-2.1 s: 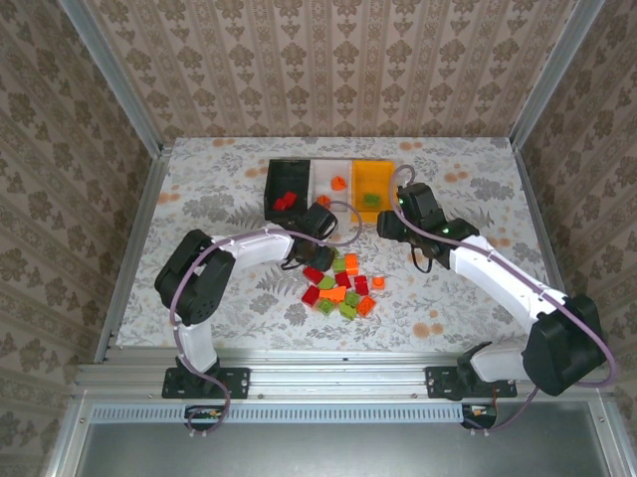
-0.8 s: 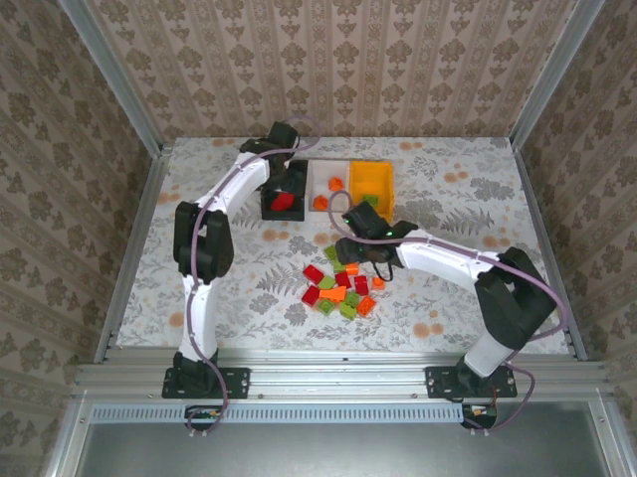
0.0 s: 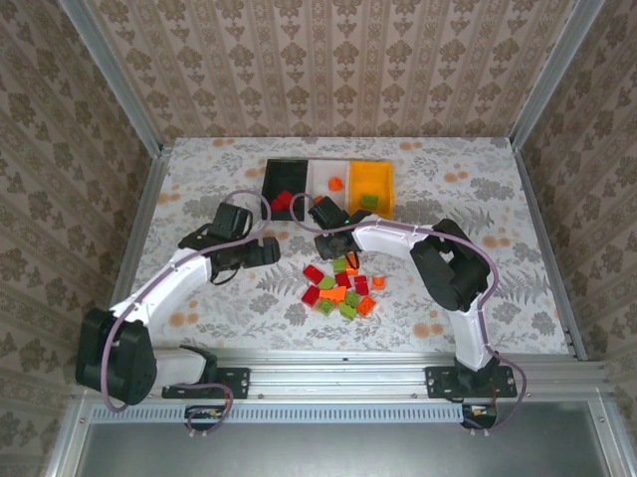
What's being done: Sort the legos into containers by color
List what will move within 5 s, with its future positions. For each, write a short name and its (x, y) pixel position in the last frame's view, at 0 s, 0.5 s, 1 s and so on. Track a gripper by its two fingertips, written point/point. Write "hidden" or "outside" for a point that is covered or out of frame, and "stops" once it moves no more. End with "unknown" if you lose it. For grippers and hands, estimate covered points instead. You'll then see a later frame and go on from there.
red lego brick: (313, 273) (313, 273) (313, 273) (313, 273) (313, 274) (313, 275) (314, 275) (314, 275) (310, 277) (310, 260) (293, 206)
robot's left gripper: (238, 258)/(272, 252) (239, 254)/(272, 247) (240, 253)/(273, 246) (241, 252)/(274, 246) (276, 271)/(308, 267) (298, 270)/(325, 265) (300, 277)/(324, 270) (303, 277)/(322, 269) (303, 277)/(316, 271) (303, 272)/(312, 268) (292, 201)/(301, 198)
robot's right gripper: (326, 249)/(337, 244) (325, 248)/(340, 241) (328, 251)/(342, 245) (336, 239)/(345, 235) (368, 187)/(378, 185) (364, 193)/(382, 189) (371, 201)/(391, 198) (377, 211)/(397, 209) (381, 216)/(402, 213) (380, 223)/(401, 221) (370, 243)/(390, 242)

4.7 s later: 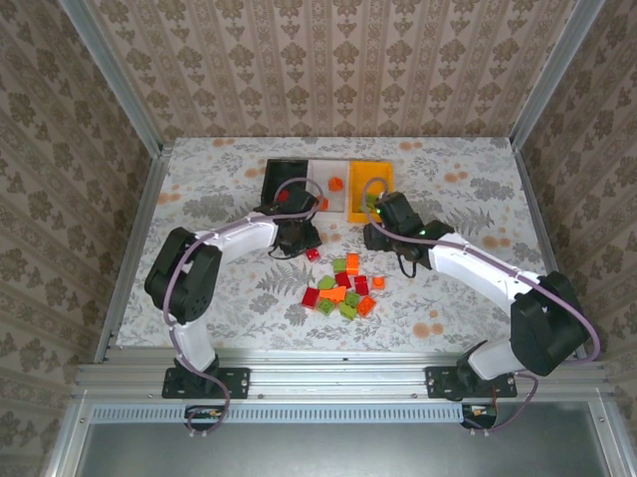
red lego brick: (311, 251) (282, 175) (283, 189) (285, 185) stops
orange lego brick: (351, 263) (351, 263) (351, 263) (352, 264) (355, 264) (364, 260) (366, 260) (365, 255) (354, 236) (342, 218) (333, 203)
robot's left gripper: (306, 249)/(315, 245) (274, 167)/(284, 164) (274, 180)/(287, 179) (263, 183)/(292, 178) (262, 258)/(290, 253) (263, 252)/(292, 246) (267, 254)/(295, 248) (267, 257)/(295, 251) (266, 255)/(295, 249) (257, 265)/(285, 257) (257, 262)/(287, 254)
robot's right gripper: (371, 234)/(391, 232) (368, 241)/(388, 241) (369, 243)/(389, 243) (357, 256)/(376, 256) (350, 260)/(369, 259) (363, 250)/(382, 250) (359, 253)/(377, 253) (360, 254)/(373, 254) (349, 226)/(360, 225) (322, 192)/(332, 190) (325, 195)/(343, 191)

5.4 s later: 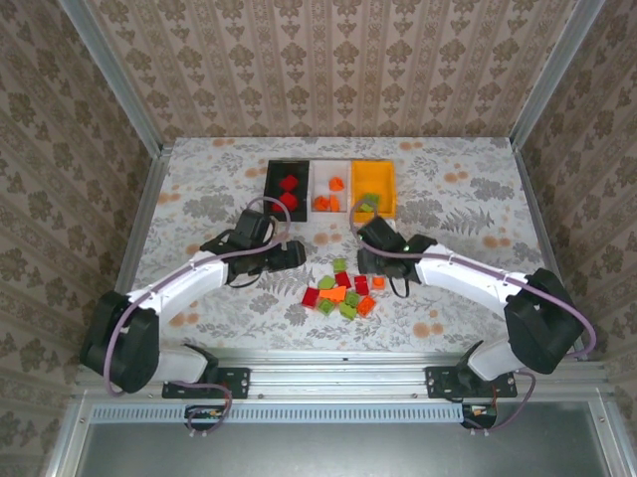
small round orange lego: (378, 282) hidden hidden hidden hidden hidden (322, 207) stops
robot's left gripper: (270, 263)/(300, 256) (283, 269)/(313, 265) (283, 268)/(313, 264) (284, 266)/(314, 262) (283, 268)/(313, 263) (273, 263)/(303, 255) (260, 267)/(291, 258) (278, 282)/(304, 281) (282, 305)/(308, 312) (290, 301)/(314, 308) (290, 296)/(311, 300)
robot's right gripper: (366, 260)/(388, 258) (370, 282)/(391, 282) (372, 278)/(392, 279) (378, 277)/(397, 277) (381, 277)/(390, 276) (353, 226)/(360, 226) (324, 195)/(336, 193) (338, 201)/(355, 199) (362, 236)/(379, 234) (366, 233)/(383, 231) (368, 237)/(385, 235)

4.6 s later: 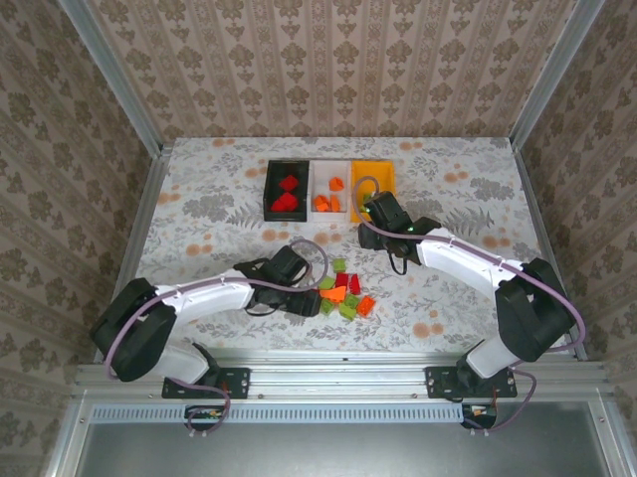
green lego brick: (339, 264) (339, 264) (339, 264) (339, 264) (339, 264) (339, 264) hidden hidden (368, 198) stops
robot's left gripper: (290, 300)/(314, 306) (291, 296)/(308, 299) (294, 293)/(305, 295) (294, 227)/(305, 227) (283, 194)/(293, 193) (274, 190)/(303, 188) (245, 244)/(277, 238) (239, 258)/(270, 250) (284, 280)/(311, 272) (287, 267)/(314, 259) (293, 264)/(322, 262)
robot's right gripper: (367, 233)/(384, 231) (369, 236)/(386, 235) (375, 236)/(392, 235) (382, 236)/(399, 235) (382, 237)/(399, 237) (349, 262)/(369, 260) (330, 262)/(346, 260) (333, 243)/(342, 242) (368, 176)/(376, 176) (364, 183)/(380, 183) (363, 246)/(377, 245)

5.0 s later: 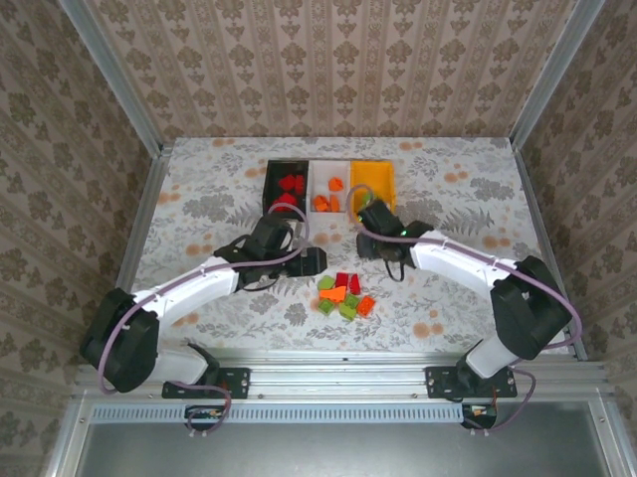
red lego brick: (354, 284) hidden hidden hidden hidden hidden (294, 190) stops
robot's left gripper: (293, 264)/(322, 262) (253, 261)/(282, 249) (249, 265)/(278, 253) (246, 263)/(275, 250) (230, 264)/(255, 245) (232, 267)/(257, 248) (235, 268)/(259, 249) (284, 278)/(311, 274) (315, 282)/(346, 291) (316, 289)/(345, 293) (322, 288)/(351, 291)
robot's right gripper: (364, 244)/(378, 243) (350, 281)/(364, 279) (351, 284)/(360, 283) (348, 267)/(355, 266) (298, 197)/(304, 196) (286, 178)/(294, 176) (287, 184)/(302, 179) (359, 242)/(380, 240) (410, 245)/(430, 250) stops

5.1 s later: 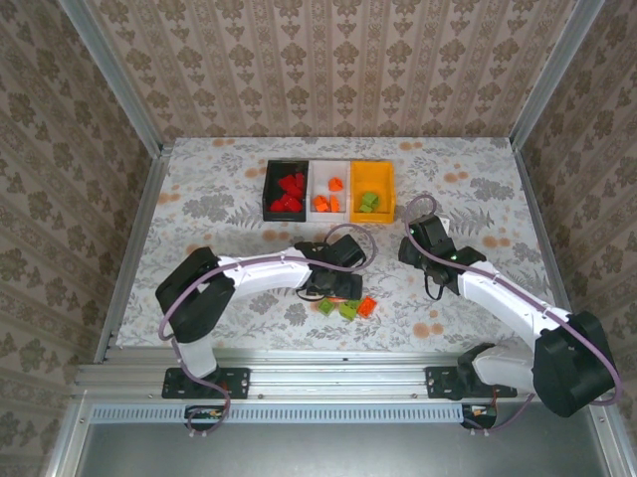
long orange lego piece: (335, 294) (335, 294) (335, 294) (335, 282) (333, 251) (331, 220) (330, 201) (331, 199) (331, 199) (331, 199) hidden
robot's left gripper: (324, 289)/(353, 292) (327, 289)/(352, 291) (327, 288)/(350, 290) (327, 280)/(351, 283) (321, 259)/(345, 262) (320, 207)/(343, 209) (320, 183)/(349, 186) (276, 229)/(308, 229) (256, 272)/(286, 268) (248, 267)/(278, 261) (230, 287)/(259, 275)
robot's right gripper: (409, 247)/(429, 252) (409, 249)/(429, 253) (409, 250)/(429, 254) (408, 250)/(429, 254) (409, 250)/(429, 254) (408, 247)/(428, 251) (400, 247)/(421, 250) (350, 269)/(370, 266) (334, 270)/(352, 268) (335, 254)/(344, 253) (286, 192)/(295, 190)

